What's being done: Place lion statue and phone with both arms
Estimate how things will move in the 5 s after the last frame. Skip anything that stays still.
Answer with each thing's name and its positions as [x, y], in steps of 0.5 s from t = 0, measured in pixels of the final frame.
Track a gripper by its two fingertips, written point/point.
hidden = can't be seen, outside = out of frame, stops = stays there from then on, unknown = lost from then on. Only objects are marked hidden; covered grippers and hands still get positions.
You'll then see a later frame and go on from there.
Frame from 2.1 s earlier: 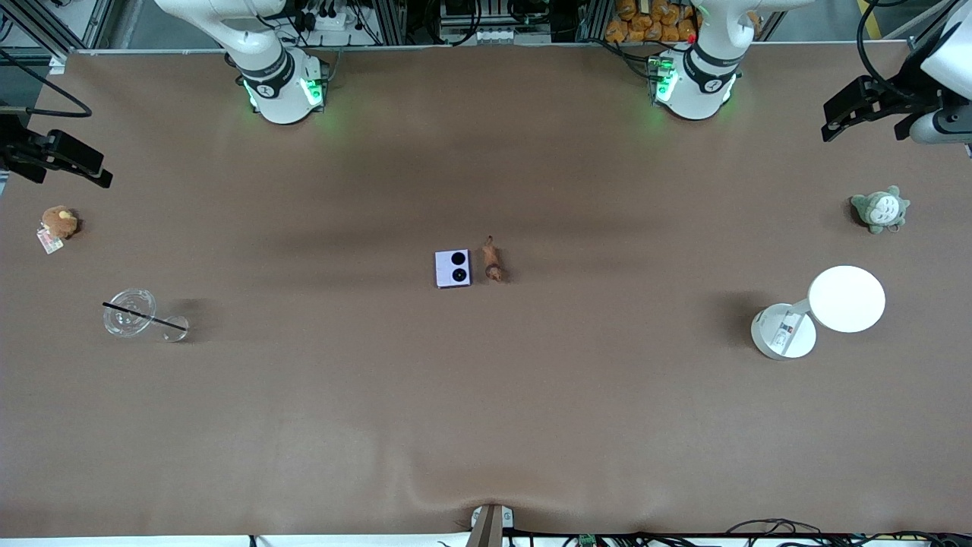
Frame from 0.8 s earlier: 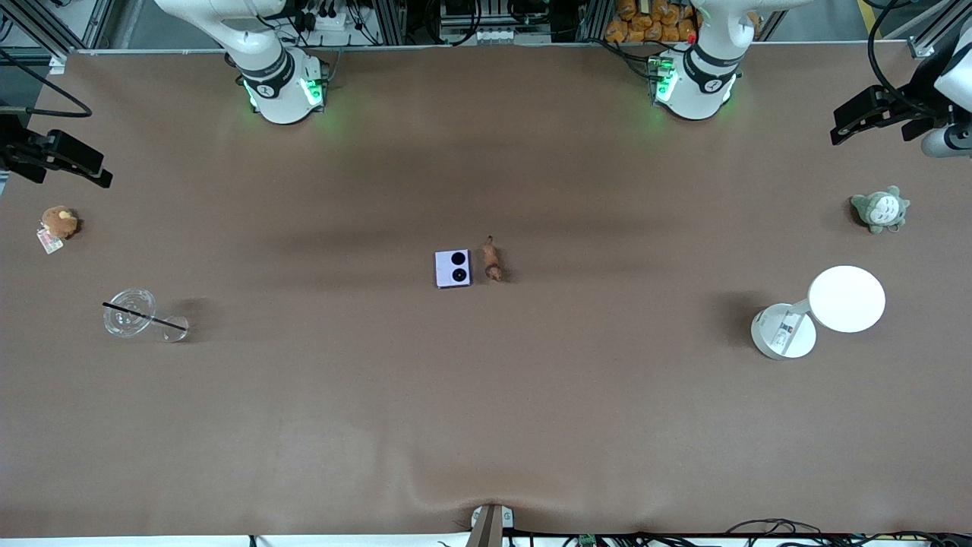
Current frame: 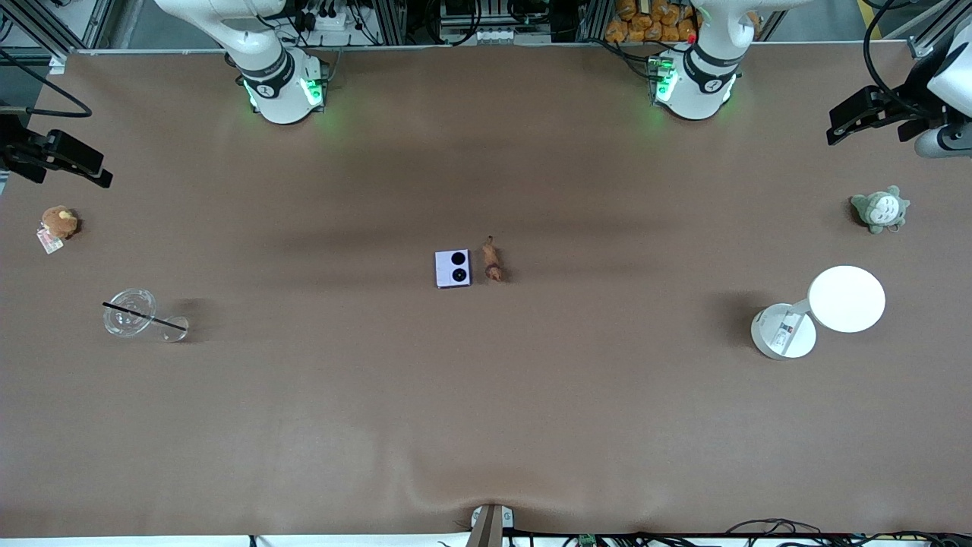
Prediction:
robot's left gripper: [831, 142]/[897, 137] [824, 145]/[890, 141] [809, 150]/[874, 147] [718, 173]/[778, 169] [638, 200]/[693, 196] [568, 212]/[617, 204] [510, 227]/[553, 215] [483, 248]/[521, 231] [475, 266]/[508, 250] [479, 274]/[506, 261] [485, 273]/[499, 267]

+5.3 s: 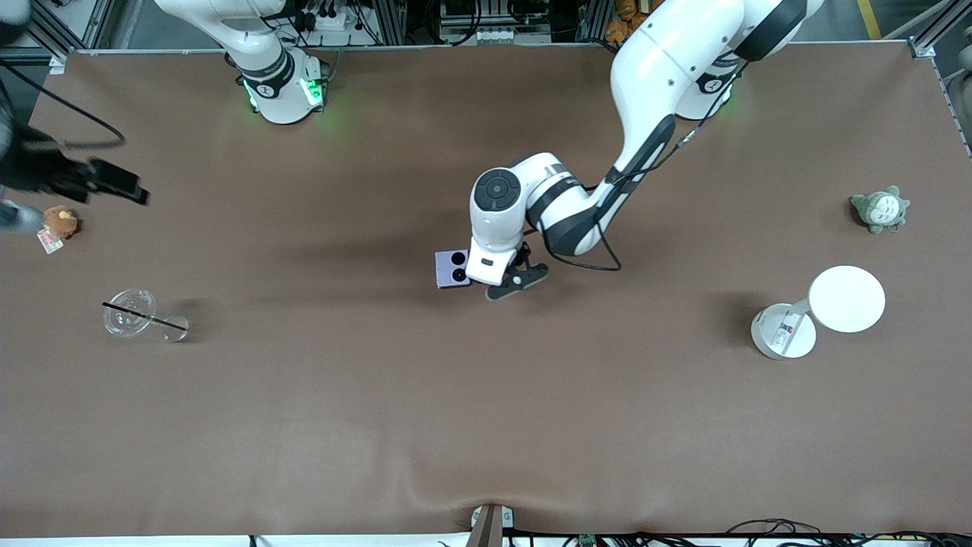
lavender folded phone: [453, 267] [453, 267] [453, 267] [453, 267] [453, 267] [453, 267] [453, 267] [453, 267] [453, 267] [452, 268] [425, 281]
robot's left gripper: [491, 281]/[505, 274] [538, 285]/[555, 278] [593, 293]/[610, 288] [644, 305]/[662, 302] [672, 309]/[690, 306] [694, 318]/[712, 316] [713, 324]/[729, 324] [721, 328]/[738, 329] [720, 331]/[738, 332] [714, 335]/[758, 336] [715, 318]/[763, 319]
robot's right gripper: [96, 199]/[150, 200] [211, 266]/[257, 263] [353, 294]/[395, 284] [407, 285]/[447, 277] [423, 272]/[463, 269] [426, 270]/[465, 267] [429, 269]/[468, 265] [431, 270]/[469, 266] [433, 270]/[471, 266] [435, 272]/[471, 268] [420, 288]/[454, 287]

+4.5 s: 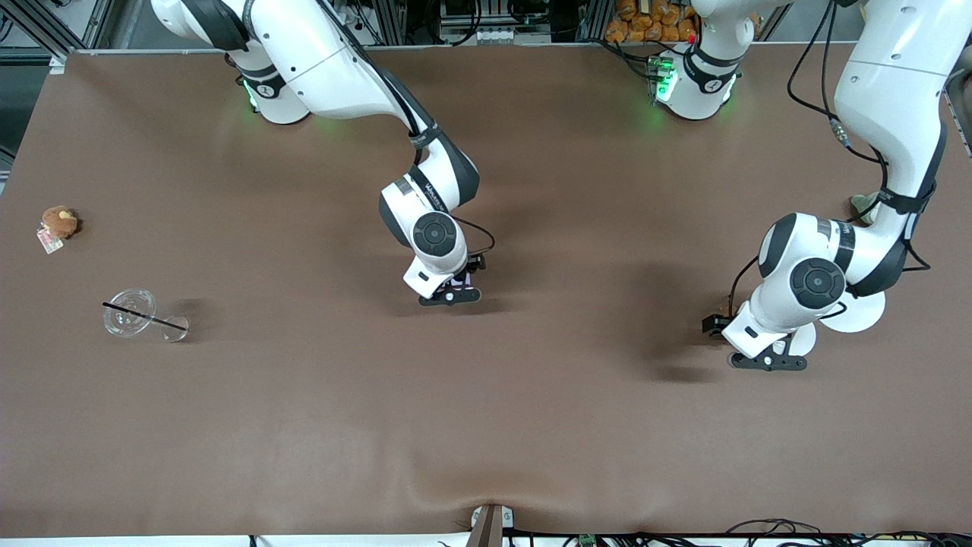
lavender folded phone: [453, 267] [428, 279] [305, 326] [239, 334] [233, 330] stops
robot's left gripper: [714, 335]/[757, 336] [715, 319]/[763, 320] [725, 290]/[780, 289] [755, 252]/[817, 248] [785, 216]/[853, 209] [806, 180]/[873, 174] [805, 150]/[870, 146] [808, 154]/[872, 150] [830, 160]/[894, 152] stops
robot's right gripper: [434, 272]/[471, 268] [422, 287]/[455, 286] [290, 334]/[324, 337] [213, 334]/[245, 336] [222, 330]/[253, 332] [216, 329]/[248, 330] [216, 329]/[247, 330] [213, 329]/[244, 329] stops

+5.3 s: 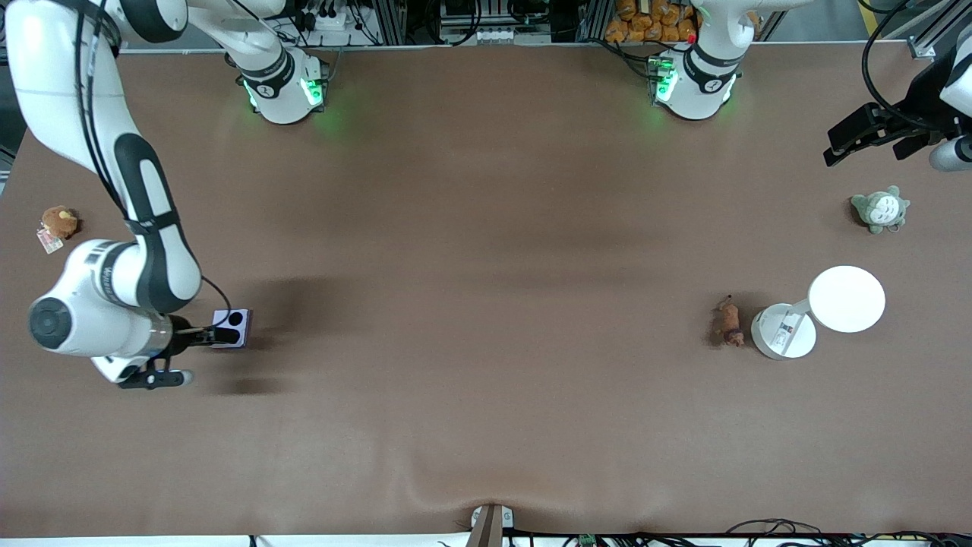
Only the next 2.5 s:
robot's left gripper: [829, 163]/[893, 156] [825, 169]/[889, 162] [822, 175]/[885, 168] [834, 173]/[897, 164] [843, 165]/[906, 156] [849, 164]/[913, 155]
robot's right gripper: [194, 340]/[233, 337] [103, 332]/[156, 325] [40, 214]/[99, 215] [50, 181]/[106, 185] stops

